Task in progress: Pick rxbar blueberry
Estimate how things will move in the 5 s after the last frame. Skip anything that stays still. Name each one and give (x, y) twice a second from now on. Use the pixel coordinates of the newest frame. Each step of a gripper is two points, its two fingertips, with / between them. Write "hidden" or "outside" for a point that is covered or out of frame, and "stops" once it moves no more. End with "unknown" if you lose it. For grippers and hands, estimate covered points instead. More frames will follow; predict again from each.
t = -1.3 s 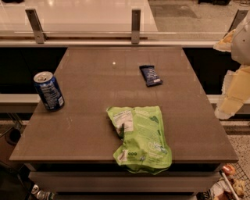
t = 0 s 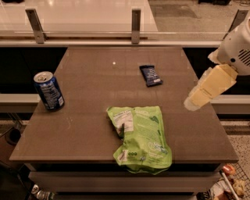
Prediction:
robot gripper: (189, 106)/(210, 57) (164, 100)/(200, 61) (148, 95)/(192, 64) (145, 90)/(188, 65) (141, 87)/(184, 66) (135, 85)/(179, 65) (131, 84)/(174, 65) (128, 83)/(171, 66) (129, 82)/(171, 66) (133, 80)/(169, 66) (136, 78)/(166, 67)

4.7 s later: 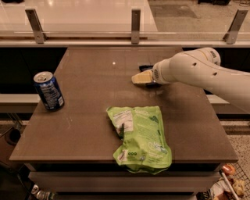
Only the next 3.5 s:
dark blue rxbar blueberry bar: (151, 76) (151, 76) (152, 75) (153, 71) (154, 64) (153, 53) (152, 43) (148, 36)
robot gripper: (134, 80)/(169, 66) (137, 77)/(165, 67) (143, 75)/(160, 68) (146, 71)/(157, 67) (146, 64)/(156, 61) (146, 53)/(156, 50) (145, 44)/(155, 40) (140, 37)/(151, 33)

